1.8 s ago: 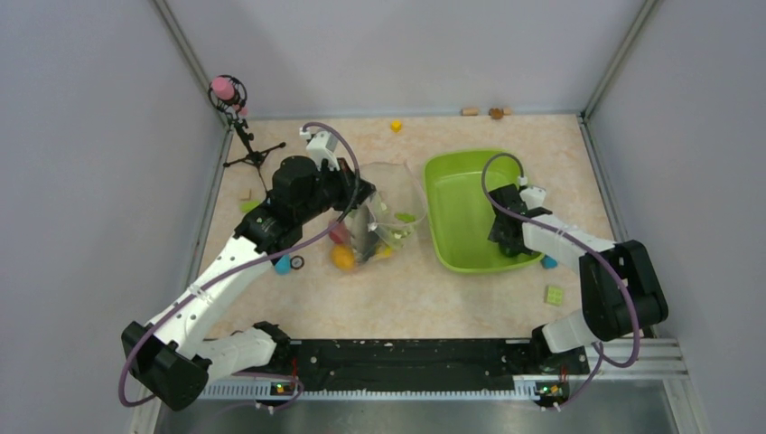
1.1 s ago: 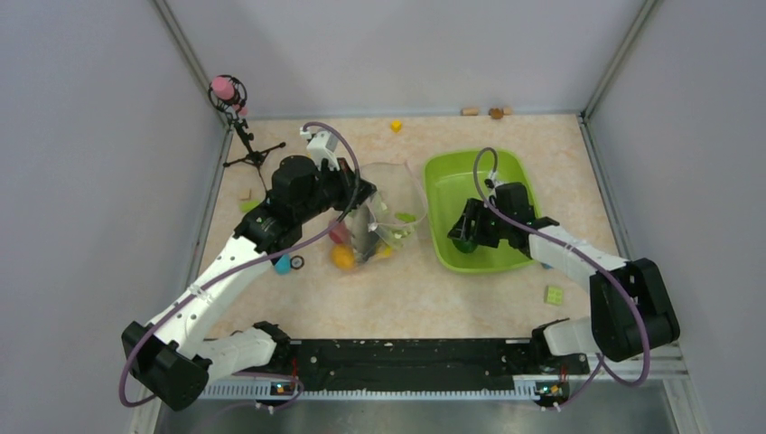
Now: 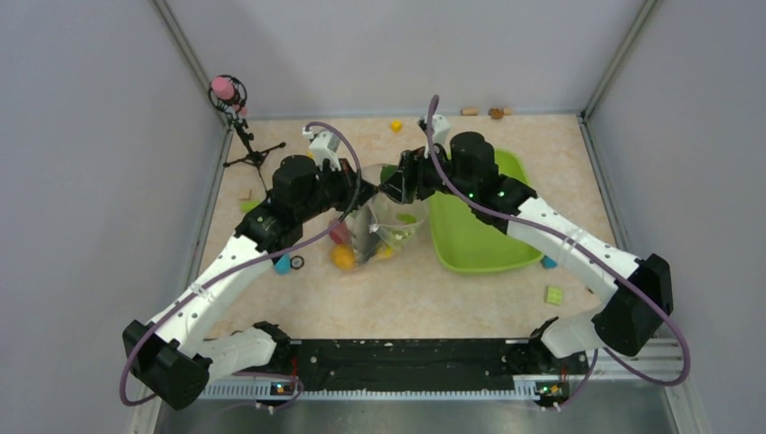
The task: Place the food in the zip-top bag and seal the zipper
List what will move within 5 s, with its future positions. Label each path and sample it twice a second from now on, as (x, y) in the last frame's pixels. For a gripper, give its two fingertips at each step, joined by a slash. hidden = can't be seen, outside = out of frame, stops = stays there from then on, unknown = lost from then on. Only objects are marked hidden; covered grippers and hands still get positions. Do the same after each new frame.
dark green avocado: (393, 177) (394, 202) (397, 219) (400, 231) (401, 236) (404, 228) (408, 220) (410, 216) stops
clear zip-top bag with food: (378, 217) (378, 220) (380, 226) (382, 233) (381, 235) (388, 228) (395, 221) (400, 217) (402, 216) stops
robot's left gripper: (376, 188)/(376, 188) (375, 188)/(376, 188) (384, 200)/(384, 200) (386, 208)/(386, 208) (391, 217)/(392, 217) (379, 211)/(398, 226) (367, 232)/(387, 257) (380, 228)/(397, 253) (397, 237)/(404, 250) (397, 238)/(397, 239) (372, 225)/(372, 226)
robot's right gripper: (379, 187)/(398, 178) (380, 188)/(405, 175) (388, 171)/(412, 154) (413, 199)/(437, 184) (419, 215)/(434, 208) (414, 189)/(414, 189) (418, 176)/(418, 176) (417, 178)/(417, 178) (416, 182)/(417, 182) (433, 175)/(433, 175) (454, 167)/(455, 166)

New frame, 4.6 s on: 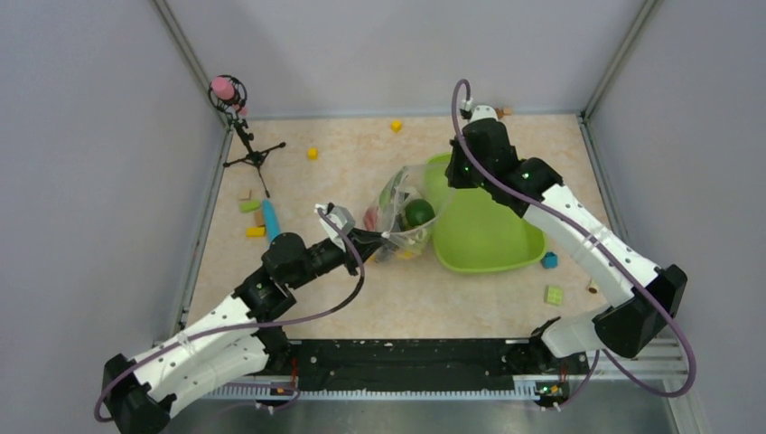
clear zip-top bag with food: (406, 215) (405, 212) (405, 210) (402, 213) (397, 221) (397, 224) (397, 227) (395, 229) (393, 231) stops
robot's left gripper: (386, 237)/(386, 238) (369, 221)/(370, 221) (378, 216)/(378, 217) (380, 226)/(380, 226) (377, 229)/(377, 229) (352, 219)/(374, 247) (364, 216)/(379, 233) (380, 230)/(380, 230) (379, 232)/(379, 233) (377, 233)/(377, 233) (370, 234)/(370, 234)
robot's right gripper: (447, 171)/(448, 171) (451, 167)/(464, 156) (432, 226)/(430, 176) (392, 241)/(377, 197) (380, 230)/(373, 217) (377, 223)/(377, 223) (377, 224)/(377, 223) (374, 227)/(374, 227) (368, 241)/(362, 226) (365, 234)/(363, 229) (363, 230)/(362, 229)

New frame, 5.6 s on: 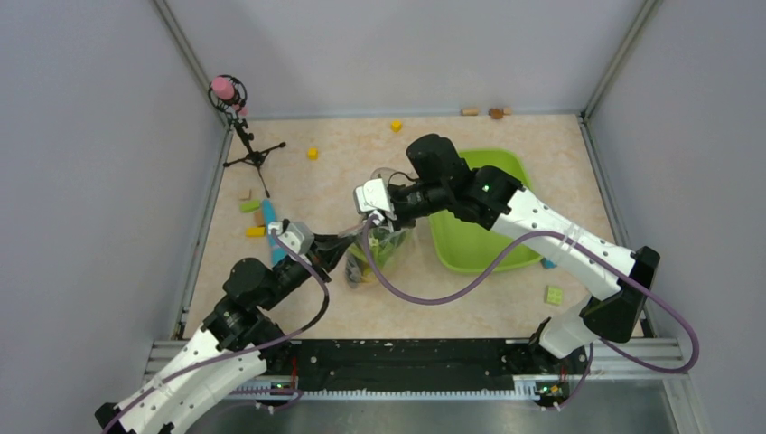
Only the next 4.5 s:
dark green avocado: (394, 234) (385, 234) (375, 233) (367, 231) (361, 228) (351, 222) (344, 218) (357, 218) (364, 218) (359, 207)
clear zip-top bag with food: (381, 234) (372, 237) (362, 237) (355, 237) (351, 235) (348, 233) (345, 231) (356, 230) (368, 236) (371, 240)
robot's left gripper: (353, 234)/(353, 235) (341, 227)/(341, 227) (326, 219)/(326, 219) (313, 213)/(313, 213) (306, 210)/(306, 210) (297, 210)/(297, 210) (295, 209)/(295, 209) (306, 205)/(306, 205) (319, 201)/(324, 199) (279, 207)/(314, 191)
robot's right gripper: (366, 222)/(366, 221) (369, 215)/(369, 214) (372, 208)/(372, 207) (374, 205)/(374, 204) (376, 201)/(376, 200) (388, 193)/(389, 192) (401, 192)/(401, 191) (418, 188)/(419, 187) (422, 184)/(424, 183) (444, 172)/(480, 167)

